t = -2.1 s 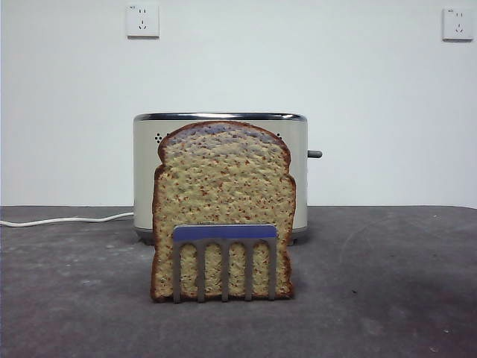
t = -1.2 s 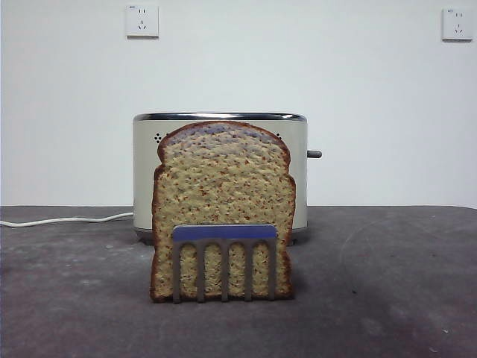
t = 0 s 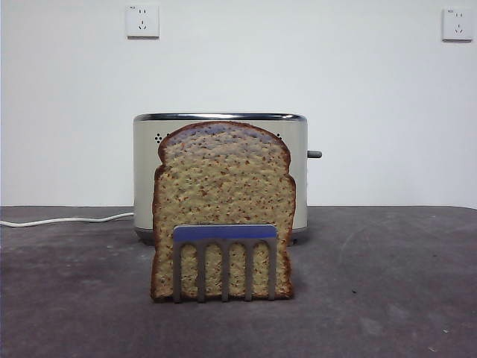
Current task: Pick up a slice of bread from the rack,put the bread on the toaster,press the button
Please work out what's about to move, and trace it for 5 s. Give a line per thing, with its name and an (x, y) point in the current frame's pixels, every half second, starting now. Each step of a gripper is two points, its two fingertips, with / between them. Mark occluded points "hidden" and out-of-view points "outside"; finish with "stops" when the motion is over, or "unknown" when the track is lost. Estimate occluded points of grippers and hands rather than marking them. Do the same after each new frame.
slice of bread: (224, 212) (224, 212) (224, 212) (224, 212) (224, 211) (250, 70) (201, 18) (212, 53) (210, 83) (214, 109) (211, 126)
left gripper: outside outside (209, 21)/(203, 18) (223, 66)/(218, 63) (245, 138)/(241, 135) outside outside (215, 14)/(213, 13) (217, 50)/(214, 48) (232, 79)/(230, 78) (235, 98)/(232, 97)

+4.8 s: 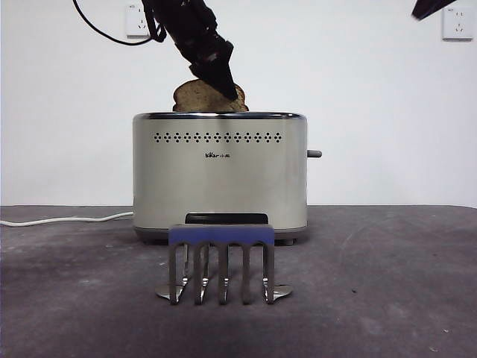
slice of bread: (211, 126) (211, 126) (211, 129) (211, 147) (211, 156) (211, 148) (211, 129) stops
gray toaster lever: (315, 154) (315, 154) (315, 156) (315, 177) (315, 187) (315, 174) (315, 156) stops
right gripper: (413, 14)/(418, 19) (341, 82)/(345, 87) (311, 135)/(313, 138) (309, 168)/(312, 172) (311, 179)/(314, 182) (316, 163)/(319, 166) (355, 30)/(358, 34) outside outside outside outside

